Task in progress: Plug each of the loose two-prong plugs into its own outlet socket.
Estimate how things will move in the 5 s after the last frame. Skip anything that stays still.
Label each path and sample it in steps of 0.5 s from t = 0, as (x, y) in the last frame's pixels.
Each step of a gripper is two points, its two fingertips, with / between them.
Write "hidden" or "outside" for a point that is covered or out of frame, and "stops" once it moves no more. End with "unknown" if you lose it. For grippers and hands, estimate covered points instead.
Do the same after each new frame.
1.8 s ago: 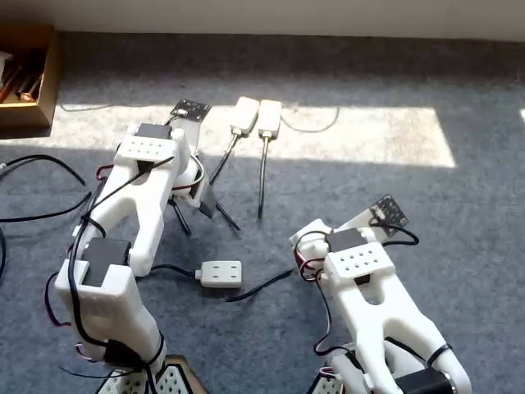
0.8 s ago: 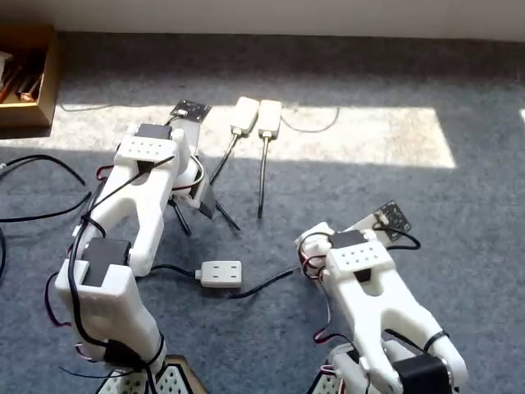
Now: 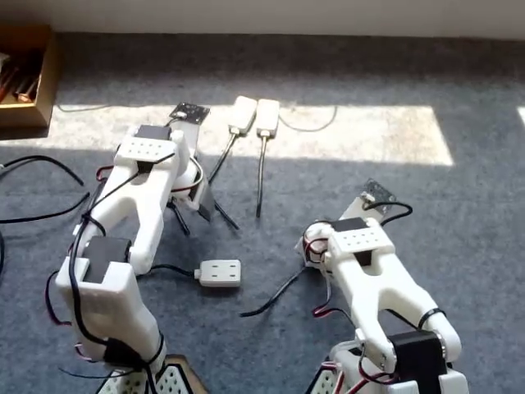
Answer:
white two-prong plug with black cord: (304, 270) (304, 282) (306, 259) (259, 249) (250, 254) (242, 258) hidden hidden hidden hidden hidden
left gripper: (171, 206)/(210, 221) (166, 193)/(204, 204) (113, 157)/(159, 163) (70, 127)/(144, 121) (86, 182)/(160, 183) (103, 228)/(176, 235) (123, 236)/(194, 247) (129, 237)/(201, 246) (114, 227)/(191, 226) (101, 225)/(173, 220) (93, 238)/(159, 233)
right gripper: (307, 255)/(320, 266) (295, 268)/(312, 266) (294, 251)/(312, 248) (245, 243)/(260, 232) (235, 247)/(249, 234) (225, 253)/(238, 239) (216, 269)/(229, 254) (214, 280)/(226, 264) (220, 283)/(232, 267) (226, 277)/(232, 260) (223, 260)/(224, 245)

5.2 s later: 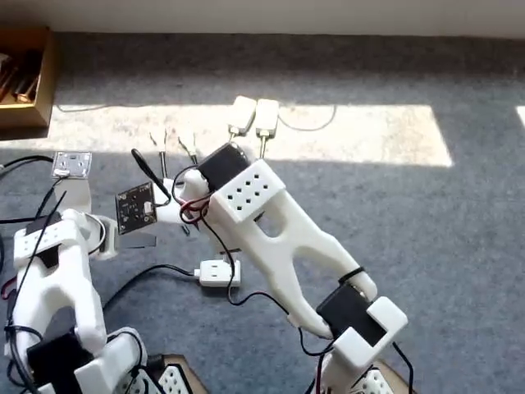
left gripper: (90, 246)/(156, 240) (88, 245)/(153, 239) (88, 245)/(153, 239) (88, 245)/(153, 239) (88, 245)/(153, 239) (88, 244)/(153, 238) (88, 241)/(153, 236) (106, 232)/(160, 246) (152, 236)/(185, 285) (198, 250)/(211, 304) (207, 254)/(213, 296)
right gripper: (221, 253)/(220, 238) (223, 260)/(221, 245) (229, 277)/(227, 261) (223, 280)/(221, 263) (228, 275)/(227, 259) (227, 274)/(227, 258) (227, 279)/(227, 263) (262, 265)/(287, 237) (324, 236)/(376, 219) (324, 286)/(377, 267) (317, 290)/(370, 271)

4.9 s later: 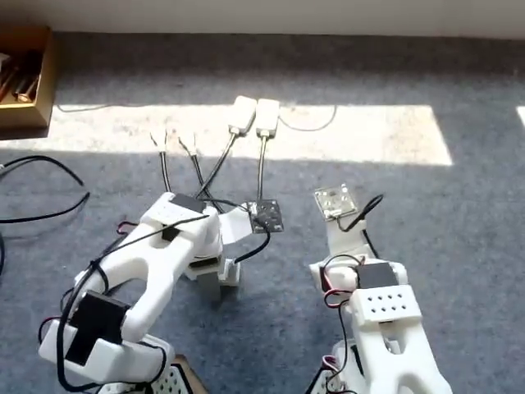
white two-prong plug with black cord: (240, 259) (234, 237) hidden hidden (17, 157) (31, 166) stops
white outlet socket with black cord: (212, 272) (206, 255) hidden hidden (19, 195) (30, 204) stops
left gripper: (208, 256)/(215, 302) (203, 245)/(207, 273) outside outside (25, 192)/(32, 176) (44, 186)/(45, 175) (75, 236)/(118, 228) (110, 281)/(178, 277) (116, 290)/(182, 292) stops
right gripper: (317, 290)/(370, 271) (317, 291)/(368, 273) (314, 294)/(365, 274) (312, 300)/(363, 277) (312, 304)/(362, 280) stops

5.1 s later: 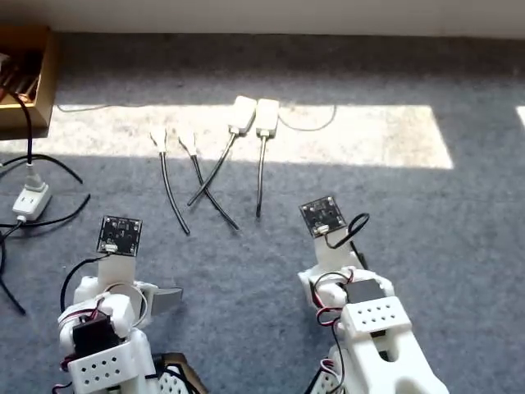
white outlet socket with black cord: (236, 124) (236, 124) (236, 124) (236, 124) (236, 124) (236, 124) (236, 124) (236, 124) (235, 124) (235, 124) (234, 180)
left gripper: (117, 291)/(183, 294) (117, 291)/(183, 294) (117, 291)/(183, 293) (117, 291)/(183, 293) (120, 281)/(186, 287) (125, 263)/(184, 282) (122, 196)/(189, 213) (138, 161)/(198, 175) (167, 156)/(206, 167) (197, 151)/(215, 160) (194, 192)/(202, 201)

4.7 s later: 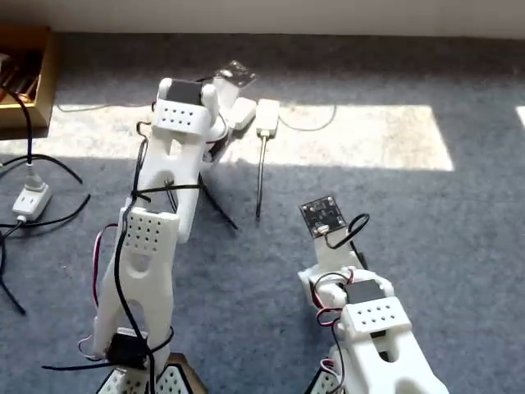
white outlet socket with black cord: (235, 124) (233, 217) (215, 274) (200, 291) (198, 295) (201, 293) (204, 289) (207, 286) stops
left gripper: (208, 149)/(218, 157) (185, 221)/(191, 231) (155, 281)/(160, 291) (134, 307)/(139, 316) (130, 310)/(136, 319) (125, 304)/(138, 313) (110, 289)/(140, 298) (95, 273)/(141, 283) (90, 272)/(144, 272) (94, 277)/(148, 268) (98, 277)/(153, 268)
right gripper: (312, 305)/(362, 282) (312, 305)/(362, 282) (312, 305)/(362, 282) (312, 305)/(362, 282) (312, 305)/(362, 282) (310, 303)/(360, 276) (306, 295)/(354, 263) (303, 288)/(349, 249) (265, 271)/(302, 228) (228, 252)/(256, 208) (227, 243)/(253, 200)

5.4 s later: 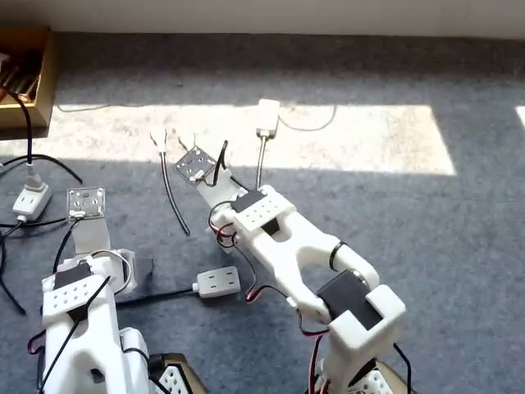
white two-prong plug with black cord: (197, 166) (204, 171) (211, 177) (262, 231) (272, 243) (283, 255) (285, 257) hidden hidden (283, 256) (284, 257)
right gripper: (229, 249)/(253, 209) (240, 245)/(256, 220) (251, 242)/(259, 231) (301, 270)/(307, 262) (317, 295)/(326, 282) (334, 319)/(345, 302) (295, 287)/(310, 263) (266, 258)/(283, 231) (256, 255)/(275, 231) (266, 250)/(279, 235) (268, 252)/(281, 237)

